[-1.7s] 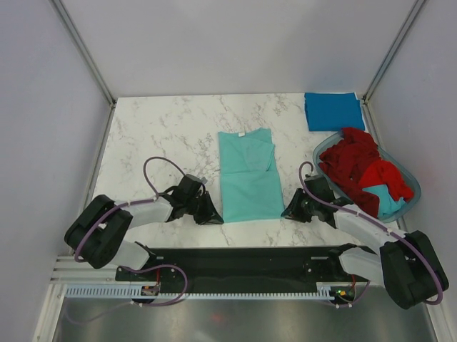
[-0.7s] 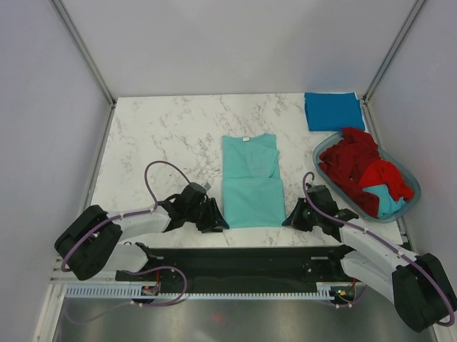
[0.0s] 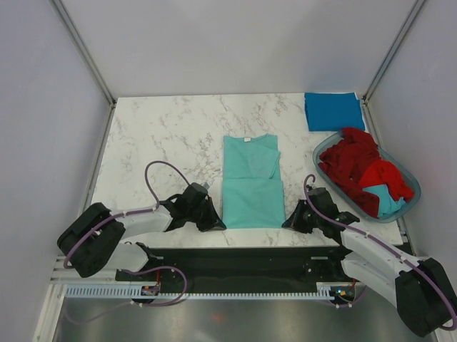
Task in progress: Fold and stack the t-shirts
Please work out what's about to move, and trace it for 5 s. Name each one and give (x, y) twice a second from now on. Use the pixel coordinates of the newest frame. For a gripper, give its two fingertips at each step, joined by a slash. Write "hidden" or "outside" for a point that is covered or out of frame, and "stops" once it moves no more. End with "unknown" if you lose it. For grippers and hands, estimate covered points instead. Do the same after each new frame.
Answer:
teal t-shirt: (252, 182) (252, 179) (253, 173) (252, 161) (250, 148) (248, 139) (248, 139) (247, 146) (246, 157) (246, 162) (245, 161)
robot's left gripper: (225, 227)/(225, 227) (223, 220)/(223, 220) (229, 200)/(229, 200) (224, 160)/(224, 160) (230, 125)/(230, 125) (220, 118)/(226, 115) (215, 143)/(221, 140) (223, 148)/(223, 148) (214, 173)/(219, 170) (212, 143)/(219, 141) (218, 144)/(221, 144)
robot's right gripper: (282, 226)/(282, 226) (284, 217)/(284, 217) (287, 203)/(287, 203) (282, 158)/(282, 158) (276, 127)/(276, 127) (273, 121)/(281, 124) (269, 139)/(279, 140) (272, 154)/(275, 154) (271, 170)/(276, 170) (268, 142)/(276, 142) (266, 145)/(272, 145)

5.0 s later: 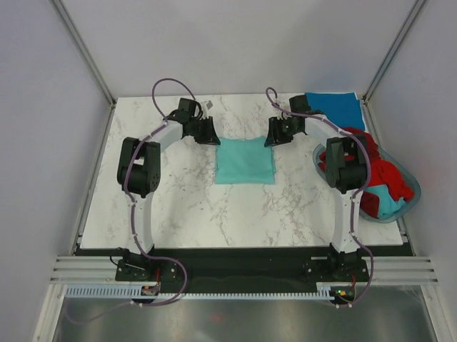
teal t-shirt: (245, 161) (243, 153) stops
robot's left gripper: (219, 143)/(220, 143) (220, 133)/(220, 133) (214, 135)/(219, 132) (216, 139)/(221, 136) (225, 160)/(231, 158) (222, 162)/(228, 160) (221, 161)/(227, 159) (222, 136)/(228, 134) (221, 135)/(227, 132) (216, 135)/(221, 132) (243, 169)/(248, 168)
robot's right gripper: (266, 145)/(272, 144) (270, 140)/(270, 140) (269, 136)/(277, 137) (267, 153)/(270, 153) (250, 166)/(251, 166) (260, 167)/(260, 167) (268, 173)/(269, 173) (262, 134)/(265, 134) (267, 140)/(270, 140) (265, 128)/(276, 129) (265, 136)/(276, 137)

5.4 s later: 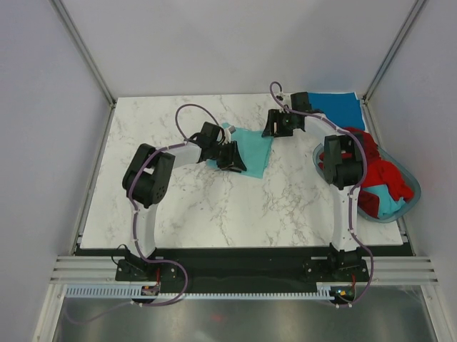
teal t-shirt: (241, 151) (240, 151) (240, 151) (252, 145) (268, 138) (296, 127) (315, 114) (323, 107) (331, 99) stops
robot's left gripper: (242, 171)/(246, 170) (237, 155)/(242, 154) (216, 169)/(221, 166) (212, 169)/(217, 165) stops
robot's right gripper: (263, 136)/(275, 136) (263, 137)/(273, 136) (263, 139)/(270, 138) (267, 141)/(267, 141) (296, 116)/(296, 116) (321, 104)/(321, 104) (341, 88)/(341, 88) (355, 78)/(355, 78) (360, 71)/(360, 71) (352, 75)/(361, 71) (323, 100)/(332, 93)

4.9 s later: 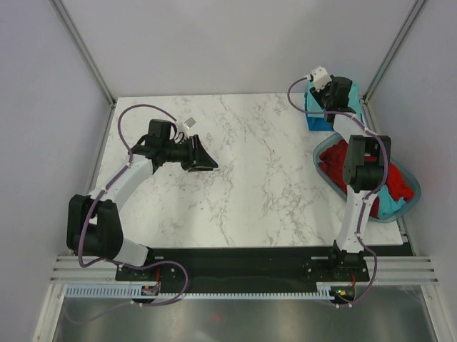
robot's right gripper: (324, 96)/(334, 90) (322, 112)/(329, 105) (320, 115)/(327, 106) (316, 117)/(322, 108) (317, 122)/(323, 112) (319, 117)/(322, 113) (321, 114)/(321, 114) (327, 109)/(327, 109) (323, 122)/(323, 122) (319, 116)/(322, 113) (316, 122)/(318, 119)

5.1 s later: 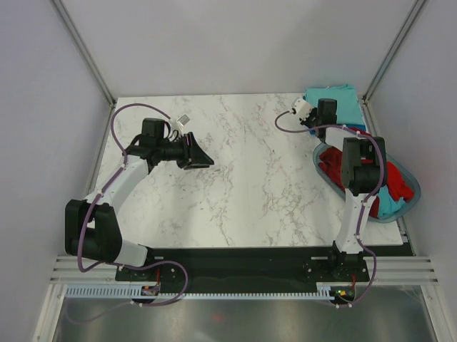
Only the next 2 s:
robot's left gripper: (209, 165)/(213, 162) (209, 163)/(213, 161) (194, 146)/(206, 151) (189, 164)/(202, 171) (189, 166)/(201, 173)
robot's right gripper: (316, 122)/(318, 119) (321, 100)/(334, 93) (289, 131)/(312, 132) (296, 159)/(317, 162) (298, 163)/(319, 167)

